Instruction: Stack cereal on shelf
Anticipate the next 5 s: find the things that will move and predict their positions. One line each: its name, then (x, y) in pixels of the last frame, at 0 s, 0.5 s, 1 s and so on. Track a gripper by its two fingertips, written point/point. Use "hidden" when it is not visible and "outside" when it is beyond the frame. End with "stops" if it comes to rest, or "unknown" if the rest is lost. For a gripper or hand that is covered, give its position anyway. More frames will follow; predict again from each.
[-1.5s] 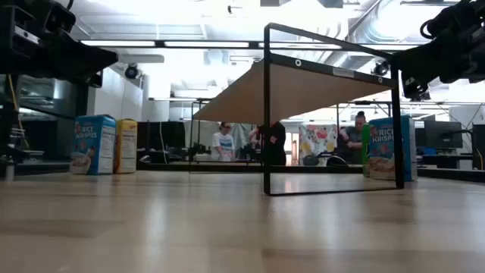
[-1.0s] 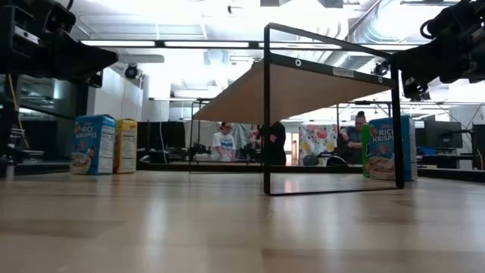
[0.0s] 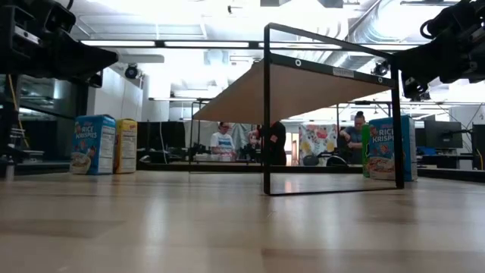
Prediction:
robot's right gripper: (388, 60)/(388, 60) (388, 60)/(388, 60) (388, 60)/(388, 60) (388, 60)/(388, 60) (388, 60)/(388, 60) (388, 60)/(388, 60) (388, 60)/(388, 60) (388, 60)/(388, 60) (387, 34)/(387, 34) outside (385, 16)/(385, 16)

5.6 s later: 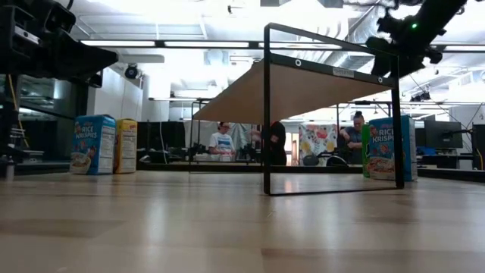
green cereal box: (378, 150) (378, 150) (378, 150) (379, 150) (381, 149) (349, 107) (301, 44) (286, 52) (284, 62) (282, 72) (281, 76)
robot's right gripper: (369, 85)/(384, 86) (363, 121)/(378, 119) (367, 129)/(381, 128) (368, 137)/(382, 136) (373, 138)/(381, 137) (336, 82)/(342, 84) (292, 32)/(296, 38) (279, 56)/(284, 60) (275, 70)/(281, 73) (272, 71)/(279, 74) (265, 72)/(274, 77)

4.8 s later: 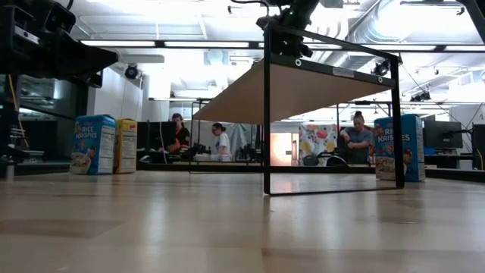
robot's right gripper: (267, 69)/(276, 74) (260, 69)/(269, 74) (266, 54)/(275, 60) (297, 64)/(302, 65) (289, 86)/(289, 86) (283, 86)/(283, 86) (279, 90)/(279, 90) (278, 90)/(278, 90) (279, 93)/(279, 93) (298, 94)/(298, 94) (328, 75)/(328, 75)

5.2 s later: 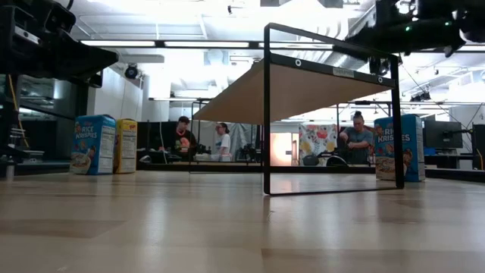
blue Rice Krispies box: (93, 145) (93, 145) (93, 145) (93, 145) (93, 145) (93, 145) (93, 145) (93, 145) (93, 144) (89, 140) (86, 135)
robot's left gripper: (118, 57)/(117, 57) (118, 31)/(117, 31) (125, 36)/(124, 35) (135, 50)/(133, 39) (145, 74)/(150, 67) (134, 107)/(132, 103) (121, 111)/(110, 117) (108, 114)/(94, 120) (105, 124)/(91, 128) (102, 129)/(90, 132) (93, 124)/(86, 125)
robot's right gripper: (333, 46)/(333, 46) (334, 41)/(334, 41) (334, 41)/(334, 41) (334, 43)/(334, 43) (334, 48)/(334, 48) (335, 57)/(335, 57) (335, 63)/(335, 63) (336, 65)/(336, 65) stops

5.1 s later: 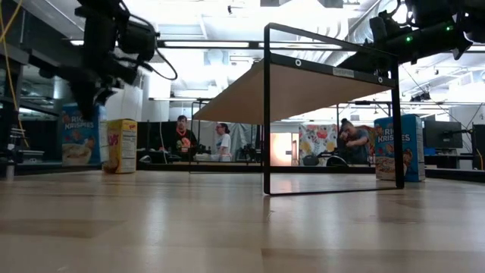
blue Rice Krispies box: (85, 134) (116, 89) (196, 46) (234, 57) (236, 57) (236, 57) (236, 57) (236, 57) (238, 57) (246, 60) (254, 66)
robot's left gripper: (96, 119)/(89, 119) (121, 72)/(118, 69) (197, 32)/(194, 28) (237, 47)/(233, 46) (237, 48)/(234, 47) (237, 49)/(234, 48) (237, 49)/(233, 48) (237, 48)/(234, 48) (240, 48)/(237, 47) (247, 46)/(241, 46) (240, 36)/(234, 39)
robot's right gripper: (336, 68)/(336, 68) (336, 68)/(336, 68) (336, 68)/(336, 68) (336, 68)/(336, 68) (336, 67)/(336, 67) (330, 39)/(330, 39) (308, 48)/(308, 48) (280, 60)/(280, 60) (273, 74)/(273, 74) (273, 74)/(273, 74) (275, 78)/(275, 78)

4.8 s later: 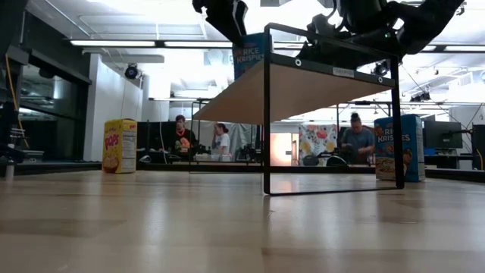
blue Rice Krispies box: (254, 64) (255, 68) (256, 70) (256, 69) (256, 67) (258, 67) (260, 67) (263, 67) (269, 67) (274, 67) (275, 67)
robot's left gripper: (245, 46)/(240, 46) (231, 8)/(230, 7) (225, 38)/(225, 38) (232, 66)/(232, 66) (236, 82)/(236, 82) (241, 91)/(241, 91) (219, 69)/(219, 69) (241, 80)/(241, 80) (258, 93)/(258, 93) (264, 94)/(264, 94) (263, 95)/(263, 95)
robot's right gripper: (273, 75)/(273, 75) (284, 77)/(284, 77) (299, 70)/(299, 70) (292, 67)/(292, 67) (284, 83)/(284, 83) (281, 89)/(281, 89) (281, 91)/(281, 91) (279, 89)/(279, 89) (279, 91)/(279, 91) (295, 92)/(295, 92) (298, 91)/(298, 91)

